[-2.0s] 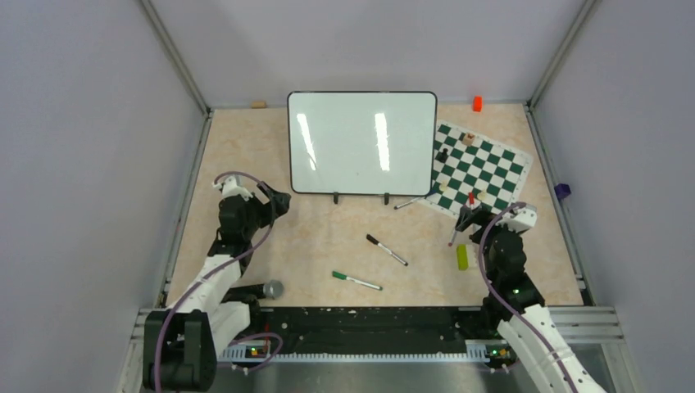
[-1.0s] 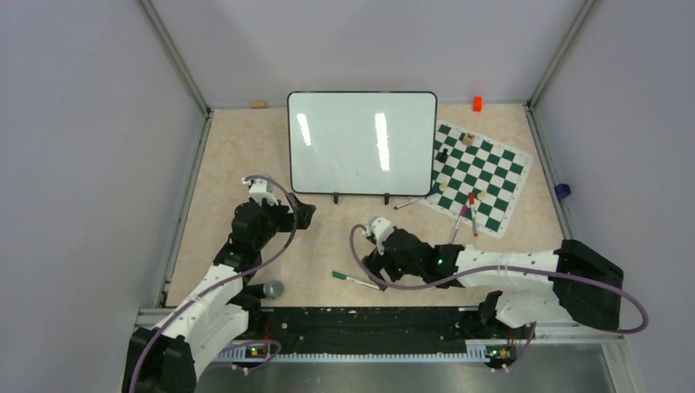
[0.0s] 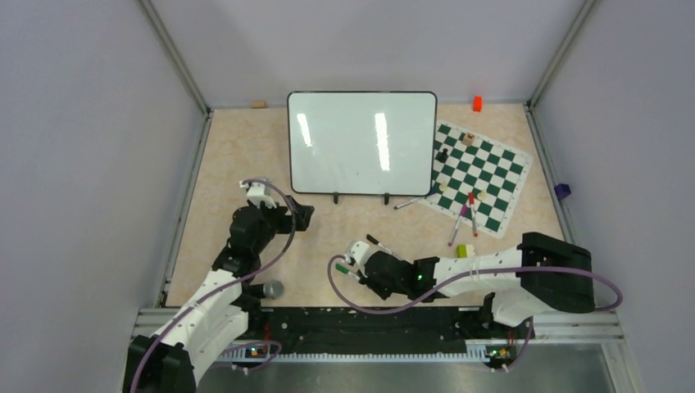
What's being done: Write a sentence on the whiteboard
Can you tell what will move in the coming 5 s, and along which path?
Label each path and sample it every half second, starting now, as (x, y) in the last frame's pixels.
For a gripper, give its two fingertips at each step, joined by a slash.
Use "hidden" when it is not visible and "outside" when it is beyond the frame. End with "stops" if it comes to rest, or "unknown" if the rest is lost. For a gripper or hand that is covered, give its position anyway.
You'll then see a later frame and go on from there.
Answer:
green-capped marker: (358, 277) (348, 252) (344, 248) stops
black marker with white barrel: (388, 251) hidden (388, 251) (388, 251) (386, 249) (362, 233) (352, 225) (347, 225) (341, 231) (335, 236) (335, 234)
black marker cap: (371, 239) hidden (371, 239) (371, 239) (371, 236) (349, 219) (342, 210) (339, 208) (333, 214) (327, 218) (324, 217)
robot's left gripper: (287, 208)/(312, 207) (291, 209)/(314, 209) (289, 209)/(314, 208) (294, 216)/(315, 212) (312, 219)/(329, 218) (327, 219)/(339, 216) (323, 204)/(335, 200) (328, 208)/(339, 204) (335, 210)/(339, 208) (328, 208)/(330, 208) (320, 204)/(322, 203)
robot's right gripper: (369, 283)/(370, 282) (356, 260)/(357, 258) (364, 255)/(378, 242) (391, 261)/(405, 252) (391, 258)/(392, 257) (369, 244)/(370, 243) (357, 234)/(358, 233) (353, 231)/(353, 231) (346, 242)/(347, 242) (328, 244)/(340, 237) (327, 233)/(340, 228)

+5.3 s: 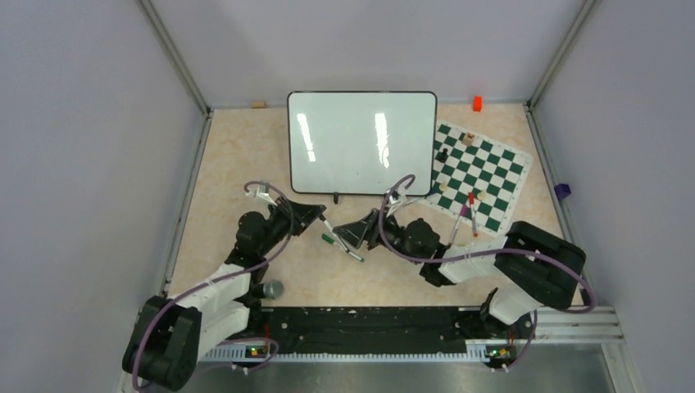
black marker with white barrel: (335, 233) (333, 220) (335, 213) (337, 211) (337, 210) (332, 209) (330, 208) (333, 210) (339, 214) (347, 216) (346, 215)
black marker cap: (323, 217) (317, 205) (316, 198) (317, 195) (316, 194) (313, 193) (312, 192) (314, 195) (317, 203) (325, 208) (325, 208)
robot's left gripper: (323, 207)/(324, 205) (316, 195)/(316, 193) (317, 186)/(316, 184) (319, 185)/(319, 183) (319, 182)/(318, 181) (313, 179)/(311, 177) (313, 180)/(312, 178) (313, 180)/(312, 178) (322, 191)/(321, 184) (332, 205)/(331, 199) (332, 206)/(332, 204)
robot's right gripper: (334, 227)/(345, 224) (353, 205)/(361, 204) (330, 211)/(335, 210) (322, 205)/(324, 205) (322, 203)/(324, 203) (326, 202)/(328, 201) (325, 209)/(329, 207) (330, 214)/(331, 214) (338, 217)/(339, 217) (349, 221)/(350, 220) (350, 223)/(355, 219)

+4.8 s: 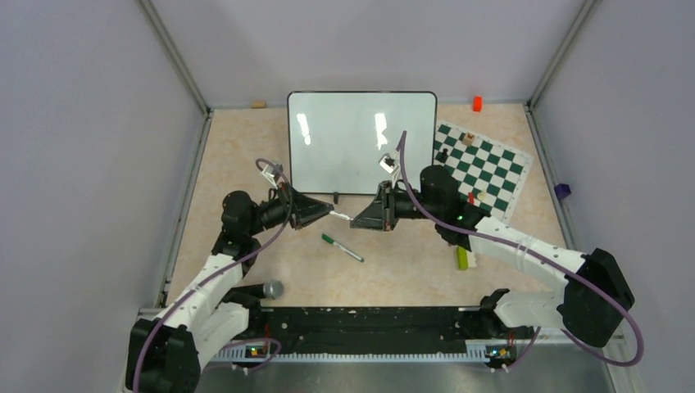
black marker with white barrel: (349, 218) (342, 211) (343, 211) (345, 211) (345, 212) (356, 214) (385, 221) (418, 228) hidden hidden hidden
black marker cap: (327, 211) (321, 205) (322, 206) (322, 206) (323, 206) (323, 206) hidden hidden hidden hidden (364, 240)
robot's left gripper: (332, 206)/(332, 206) (327, 201)/(327, 200) (328, 200)/(327, 198) (329, 202)/(328, 200) (329, 202)/(329, 201) (329, 203)/(329, 202) (315, 197)/(315, 196) (305, 218)/(307, 217) (343, 235)/(346, 234) (354, 228)/(357, 228) (345, 221)/(365, 218)
robot's right gripper: (351, 222)/(352, 221) (354, 216)/(360, 214) (343, 214)/(346, 212) (338, 208)/(340, 207) (336, 209)/(337, 209) (339, 209)/(340, 209) (387, 222)/(388, 222) (417, 226)/(419, 226) (422, 221)/(424, 221) (433, 229)/(436, 230) (444, 223)/(446, 223)

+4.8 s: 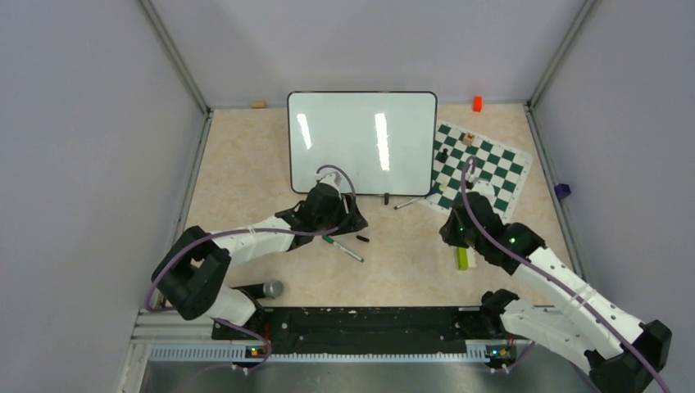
black-framed whiteboard: (362, 143) (362, 143) (362, 143) (362, 143) (362, 143) (362, 143) (351, 153) (346, 162) stops
robot's left gripper: (349, 226)/(366, 223) (314, 196)/(333, 191) (262, 184)/(283, 169) (272, 168)/(282, 153) (282, 151)/(283, 142) (294, 155)/(295, 147) (297, 169)/(297, 161) (288, 177)/(291, 165) (261, 186)/(272, 170) (257, 183)/(274, 175) (277, 167)/(287, 164)
robot's right gripper: (443, 230)/(446, 230) (443, 206)/(446, 206) (478, 156)/(480, 157) (458, 155)/(460, 156) (441, 154)/(442, 155) (430, 153)/(431, 154) (425, 163)/(426, 164) (425, 160)/(426, 161) (429, 157)/(430, 158) (431, 154)/(432, 155) (429, 144)/(430, 145)

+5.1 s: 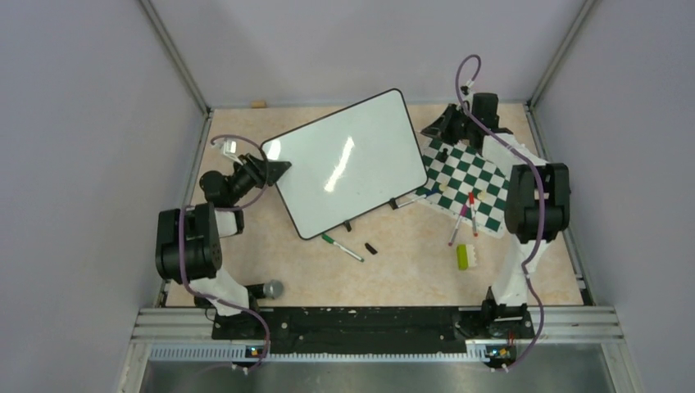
black-framed whiteboard: (345, 164) (353, 162) (362, 171) stops
robot's left gripper: (283, 163)/(288, 162) (297, 153)/(297, 153) (307, 157)/(307, 157) (316, 170)/(316, 173) (288, 155)/(303, 159) (258, 168)/(281, 161) (253, 161)/(273, 149) (254, 182)/(271, 165) (261, 205)/(279, 191) (271, 194)/(286, 185) (279, 185)/(292, 181)
robot's right gripper: (423, 134)/(424, 134) (412, 151)/(413, 152) (432, 156)/(434, 156) (437, 159)/(438, 160) (443, 161)/(445, 162) (451, 157)/(453, 158) (476, 151)/(478, 152) (464, 141)/(466, 142) (374, 147)/(376, 146) (341, 133)/(343, 133) (330, 141)/(332, 140)

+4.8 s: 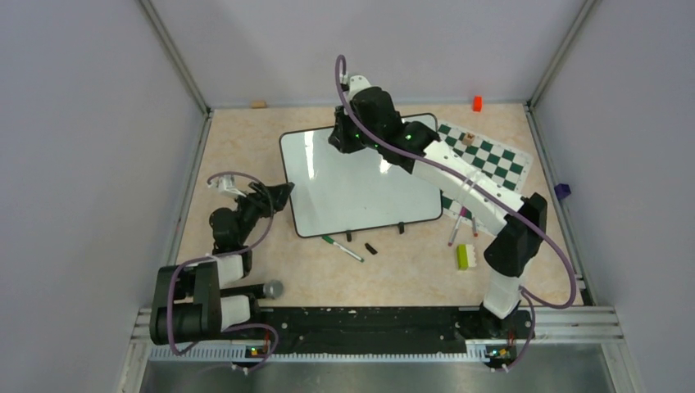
robot's left gripper: (278, 188)/(291, 182) (266, 186)/(284, 182) (269, 190)/(289, 188) (277, 186)/(299, 190) (280, 181)/(300, 187) (274, 191)/(284, 187) (285, 182)/(291, 183) (290, 183)/(295, 182) (293, 183)/(298, 185) (302, 188)/(305, 189) (306, 190)/(306, 190)
robot's right gripper: (331, 140)/(333, 139) (342, 147)/(345, 146) (349, 145)/(352, 144) (353, 142)/(355, 141) (353, 148)/(356, 147) (347, 152)/(350, 151) (341, 153)/(344, 152) (337, 159)/(339, 158) (331, 155)/(333, 154) stops

